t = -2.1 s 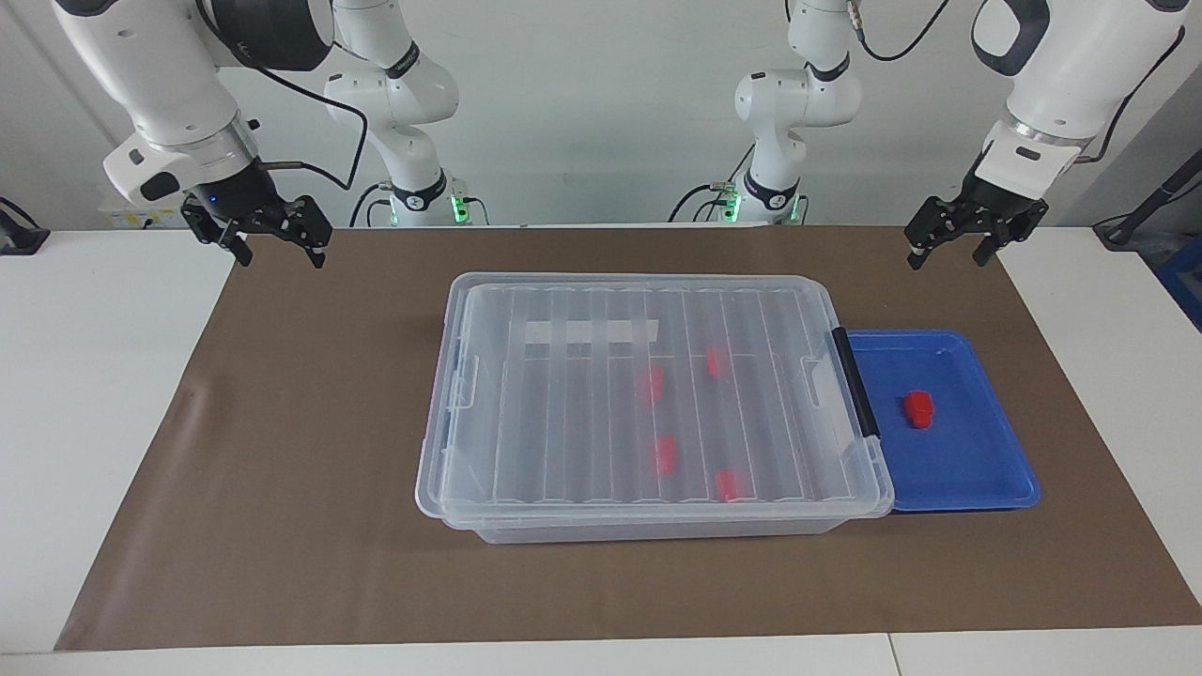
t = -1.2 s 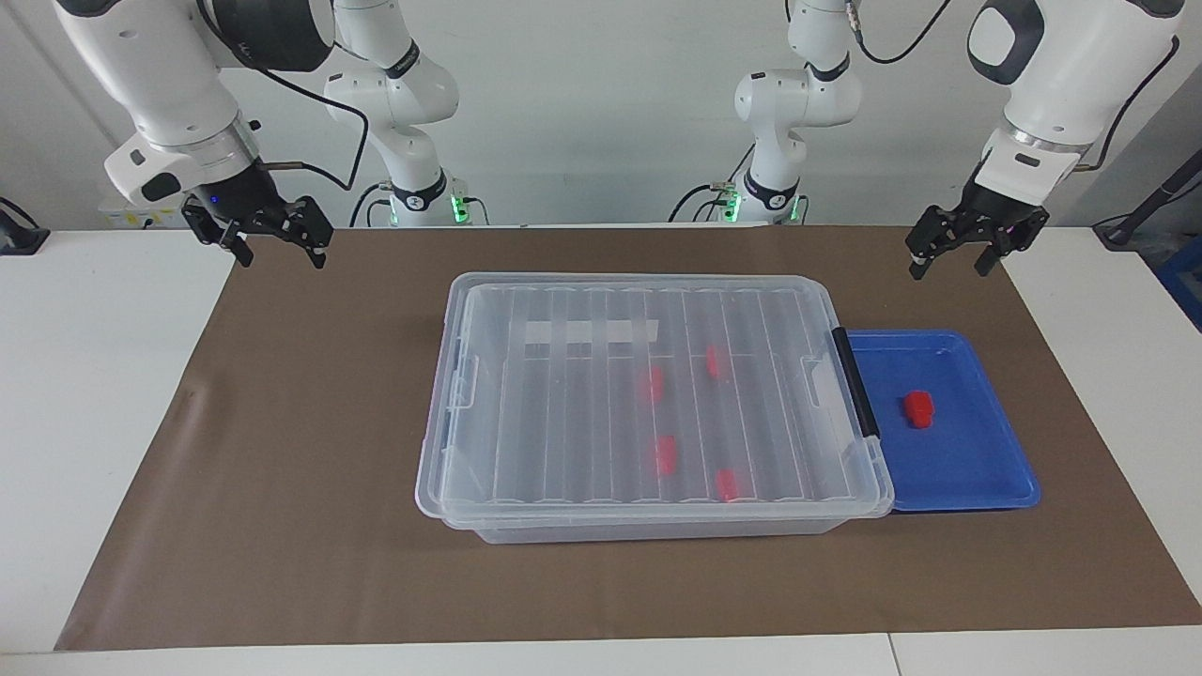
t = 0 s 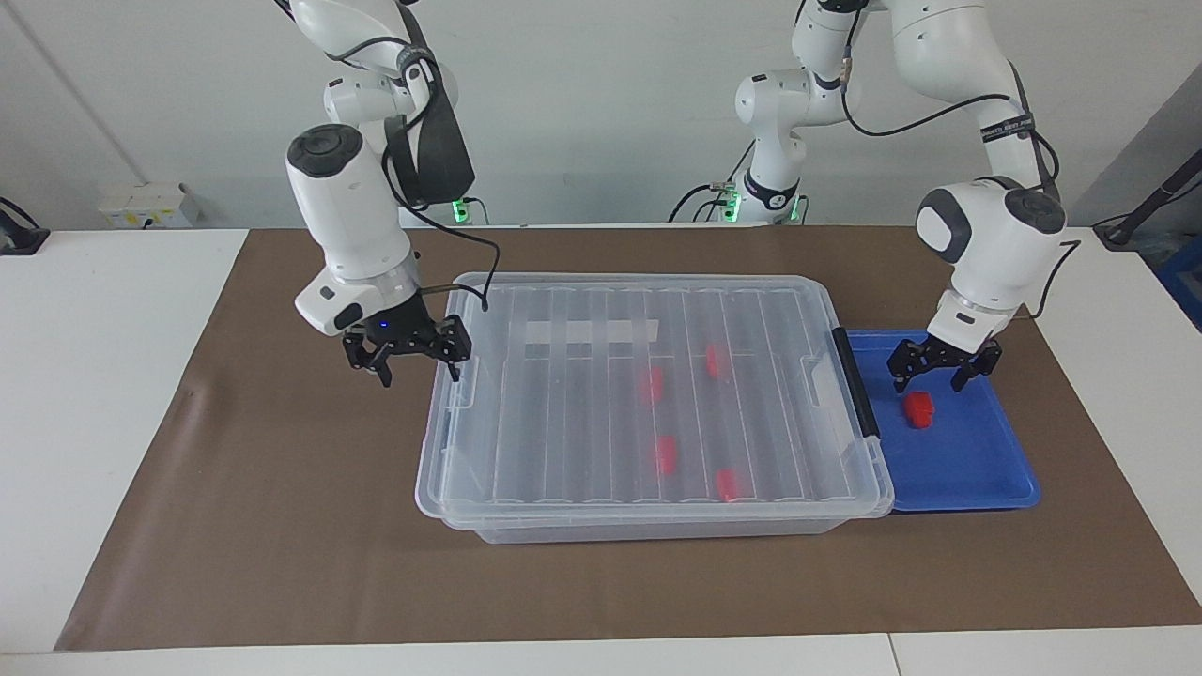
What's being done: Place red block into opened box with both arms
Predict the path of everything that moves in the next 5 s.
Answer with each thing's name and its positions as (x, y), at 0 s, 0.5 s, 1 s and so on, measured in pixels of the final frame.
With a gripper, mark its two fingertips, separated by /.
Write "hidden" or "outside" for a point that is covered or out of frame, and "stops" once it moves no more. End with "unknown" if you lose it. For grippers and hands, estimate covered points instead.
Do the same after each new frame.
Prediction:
clear plastic lid: (644, 392) (643, 392) (614, 392) (574, 392) (539, 392) (513, 392) (491, 392) stops
red block: (918, 407) (918, 407) (919, 408) (924, 406) (929, 388) (906, 353) (846, 359) (795, 381) (761, 413) (750, 428) (748, 429)
robot's left gripper: (903, 389)/(956, 387) (897, 408)/(948, 407) (900, 412)/(938, 411) (910, 413)/(929, 413) (928, 387)/(947, 386) (898, 350)/(918, 346) (827, 355)/(846, 350) (780, 388)/(799, 383) (748, 418)/(765, 414) (739, 436)/(756, 432) (728, 436)/(767, 427)
robot's right gripper: (390, 383)/(453, 378) (386, 404)/(449, 399) (354, 408)/(417, 405) (312, 406)/(377, 406) (274, 403)/(341, 402) (248, 403)/(317, 400) (219, 402)/(291, 398) (220, 372)/(292, 370) (225, 280)/(292, 286) (251, 273)/(317, 280) (245, 270)/(311, 278)

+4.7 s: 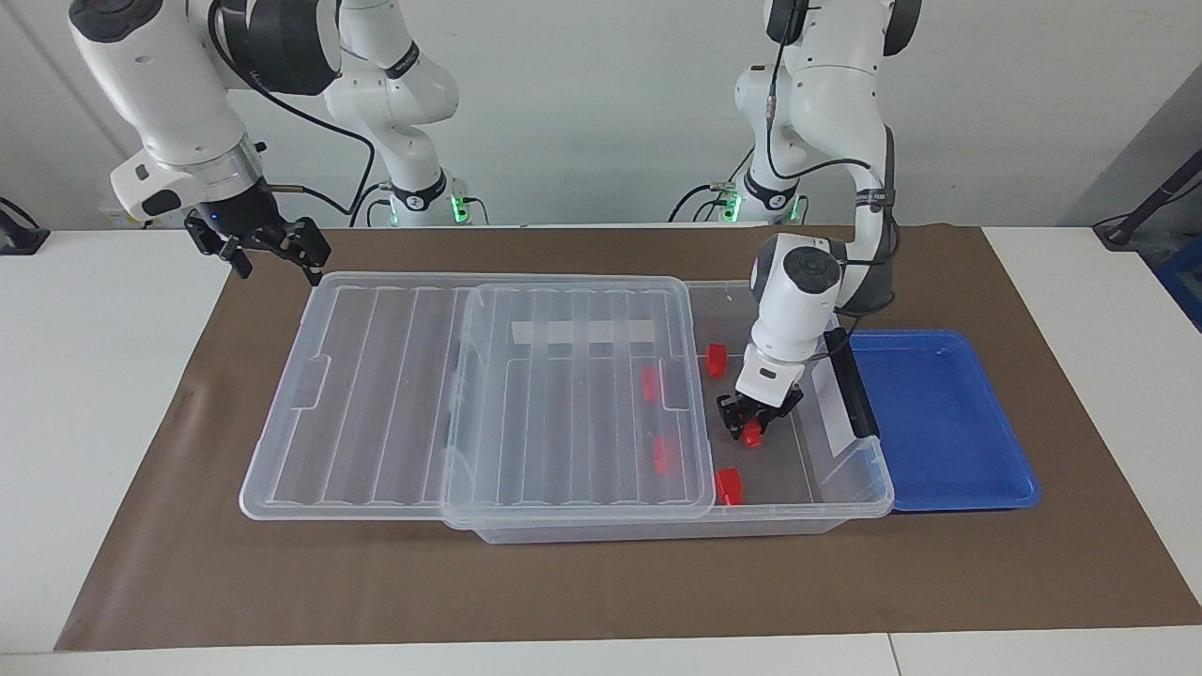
clear plastic lid: (486, 392) (486, 392) (486, 392) (486, 392) (486, 392) (486, 392) (486, 392) (486, 392) (487, 392) (511, 392) (574, 392)
robot's left gripper: (737, 436)/(758, 431) (727, 433)/(772, 419) (744, 395)/(791, 379) (786, 343)/(838, 323) (863, 287)/(920, 271) (914, 278)/(975, 268) (955, 259)/(1017, 249) (949, 259)/(1011, 251) stops
robot's right gripper: (249, 273)/(314, 281) (235, 254)/(304, 260) (236, 257)/(304, 264) (240, 252)/(309, 258) (237, 253)/(305, 259) (229, 254)/(298, 260) (226, 259)/(295, 264) (206, 326)/(232, 325) (234, 409)/(234, 409) (285, 427)/(286, 427) (351, 429)/(352, 429)

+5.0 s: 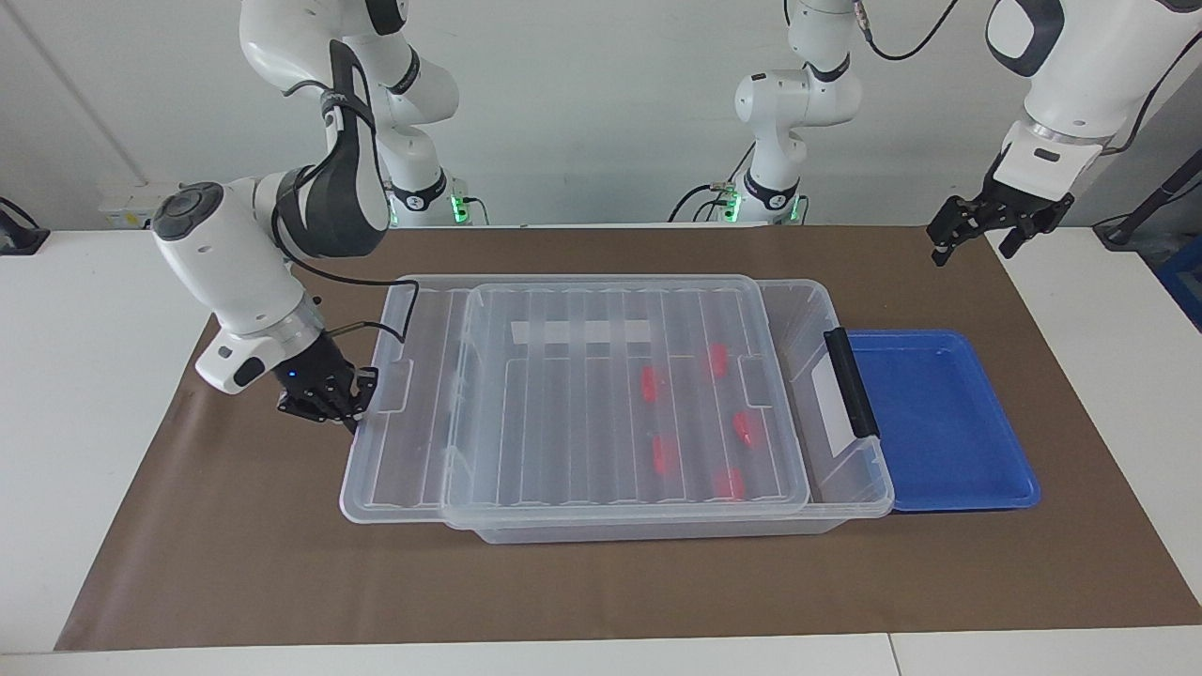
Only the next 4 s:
clear plastic lid: (577, 392) (621, 392) (633, 391) (640, 391) stops
robot's right gripper: (355, 429)/(355, 429) (407, 423)/(408, 423) (418, 421)/(419, 420) (428, 419)/(429, 419) (431, 418)/(432, 418) (428, 417)/(435, 415) (313, 391)/(374, 385) (264, 264)/(332, 268) (259, 239)/(327, 243)

